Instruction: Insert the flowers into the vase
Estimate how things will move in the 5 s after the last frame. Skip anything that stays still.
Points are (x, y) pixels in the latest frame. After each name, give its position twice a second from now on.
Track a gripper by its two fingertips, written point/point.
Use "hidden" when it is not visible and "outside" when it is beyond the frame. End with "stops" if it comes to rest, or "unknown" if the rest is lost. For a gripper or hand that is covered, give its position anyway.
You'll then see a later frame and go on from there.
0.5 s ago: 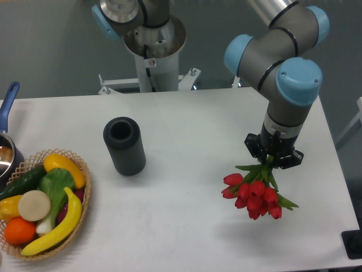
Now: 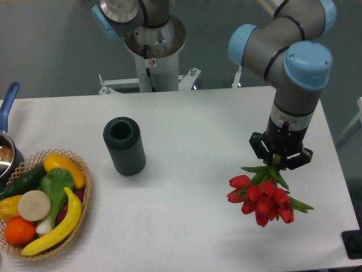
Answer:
red tulip bouquet: (266, 193) (220, 197) (174, 200) (123, 138) (115, 97) (117, 86) (114, 94) (111, 102) (111, 119) (114, 124) (117, 123)
gripper: (274, 169)/(274, 169) (256, 191)/(256, 191) (172, 193)/(172, 193) (118, 147)/(118, 147) (111, 108)/(111, 108) (116, 107)/(115, 106) (114, 114)/(113, 113) (115, 124)/(111, 120) (129, 133)/(106, 108) (130, 133)/(107, 107) (143, 135)/(119, 113)

